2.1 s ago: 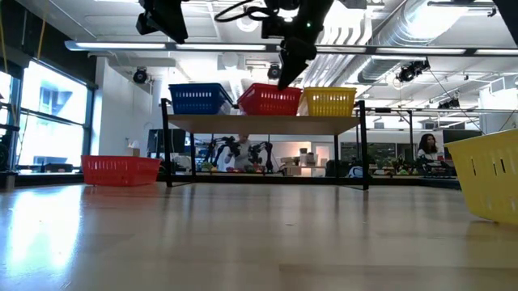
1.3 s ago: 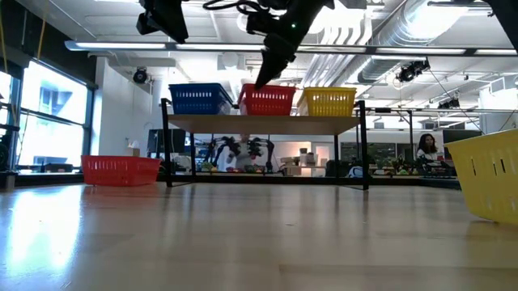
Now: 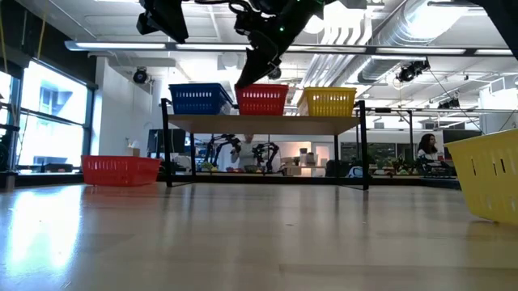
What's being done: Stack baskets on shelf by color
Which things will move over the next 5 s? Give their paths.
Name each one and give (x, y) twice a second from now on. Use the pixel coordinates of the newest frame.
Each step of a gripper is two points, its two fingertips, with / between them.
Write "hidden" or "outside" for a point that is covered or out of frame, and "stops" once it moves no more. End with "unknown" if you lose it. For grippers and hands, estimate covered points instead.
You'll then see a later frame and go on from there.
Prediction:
yellow plastic basket: (492, 175) (492, 175) (492, 175) (492, 175) (492, 175) (492, 175) (492, 175) (492, 175) (475, 160) (393, 93) (334, 50)
robot's left gripper: (182, 27)/(185, 23) (182, 27)/(185, 23) (181, 26)/(183, 22) (176, 29)/(178, 25) (174, 26)/(176, 22) (171, 12)/(174, 6) outside outside outside outside outside
robot's right gripper: (237, 85)/(238, 86) (252, 75)/(254, 77) (288, 69)/(289, 72) (328, 58)/(328, 60) (411, 34)/(409, 42) outside outside outside outside (430, 38)/(430, 38) (330, 10)/(331, 11)

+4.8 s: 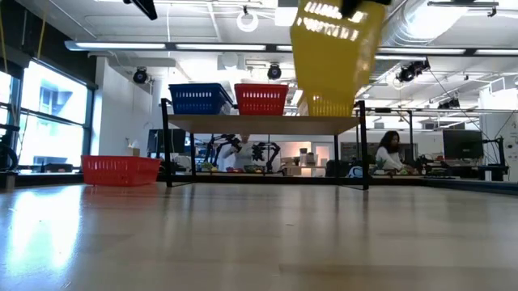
yellow plastic basket: (335, 45) (332, 58) (329, 70) (328, 78) (326, 86) (327, 96) stops
robot's right gripper: (347, 18)/(347, 18) (325, 18)/(325, 18) (339, 63)/(339, 63) (335, 75)/(335, 75) (336, 76)/(335, 75) (326, 48)/(328, 49) (319, 18)/(322, 23) outside/(324, 4) outside stops

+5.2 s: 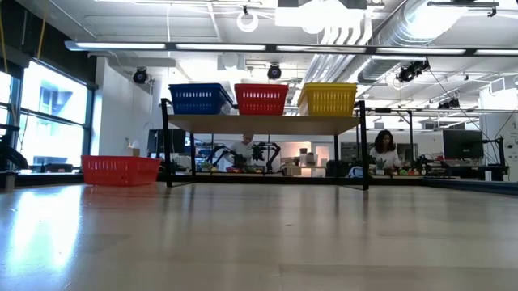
blue plastic basket: hidden (6, 148) (58, 55) (117, 45) (172, 42) (196, 62) (199, 70) (198, 80) (198, 91) (197, 95) (197, 95)
robot's left gripper: outside outside outside (109, 9)/(109, 9) (157, 18)/(157, 18) (187, 46)/(187, 46) (187, 52)/(187, 52) (187, 56)/(187, 55) (188, 62)/(186, 61) (165, 38)/(163, 34) (127, 30)/(125, 22)
robot's right gripper: outside outside outside outside outside/(319, 5) (314, 7)/(319, 13) (314, 8)/(319, 14) (314, 8)/(319, 14) (314, 8)/(319, 14) (314, 8)/(319, 14) (314, 18)/(319, 22)

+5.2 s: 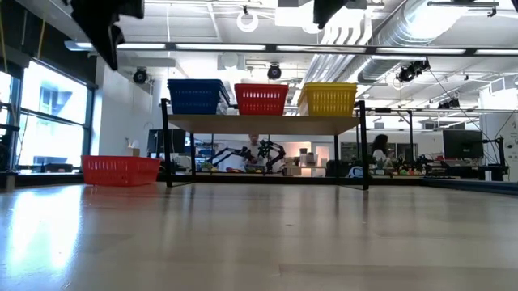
red plastic basket: (121, 170) (121, 170) (121, 170) (121, 170) (121, 170) (121, 170) (121, 158) (121, 147) (121, 121) (122, 73) (123, 26)
robot's left gripper: (114, 48)/(111, 41) (115, 88)/(111, 88) (127, 98)/(120, 102) (125, 120)/(114, 127) (113, 131)/(102, 138) (109, 142)/(99, 149) (102, 148)/(99, 150) (83, 138)/(83, 138) (98, 100)/(98, 100) (52, 12)/(52, 12) outside
robot's right gripper: (315, 23)/(319, 27) (315, 26)/(320, 30) (315, 26)/(320, 30) (310, 24)/(315, 28) (309, 24)/(314, 28) (309, 24)/(314, 28) (309, 24)/(314, 28) (309, 24)/(314, 28) (308, 21)/(313, 26) (305, 5)/(309, 15) outside

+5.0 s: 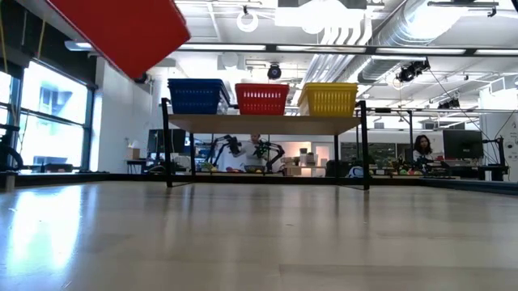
red plastic basket: (123, 26) (136, 40) (149, 53) (163, 67) (164, 66) (166, 66) (179, 70) (199, 78) (219, 86) (236, 80) (249, 64)
robot's left gripper: outside outside (108, 41)/(108, 41) (118, 37)/(118, 38) (128, 34)/(128, 34) (136, 32)/(136, 33) (134, 34)/(133, 35) (118, 39)/(99, 43) (113, 7)/(90, 7) outside outside
robot's right gripper: outside outside outside/(230, 13) (205, 25)/(221, 38) (209, 37)/(224, 48) (218, 55)/(224, 58) (221, 57)/(221, 57) (222, 59)/(222, 59) (252, 73)/(252, 73) (257, 34)/(257, 35) (269, 37)/(269, 37)

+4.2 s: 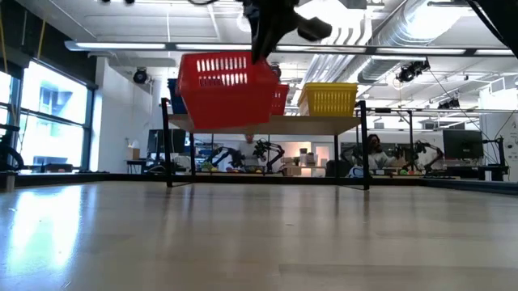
red plastic basket: (227, 89) (241, 73) (255, 58) (266, 60) (271, 64) (266, 67) (267, 67) (265, 81) (266, 95) stops
robot's left gripper: outside outside outside (169, 2)/outside (167, 15)/(167, 10) (168, 14)/(167, 9) (169, 14)/(167, 9) (169, 14)/(168, 9) (170, 14)/(168, 9) outside outside
robot's right gripper: (255, 66)/(255, 66) (267, 32)/(268, 32) (273, 44)/(273, 44) (286, 56)/(286, 56) (285, 59)/(285, 59) (284, 61)/(284, 61) (284, 62)/(284, 62) (283, 60)/(286, 62) (283, 61)/(288, 65) (272, 48)/(277, 53) outside

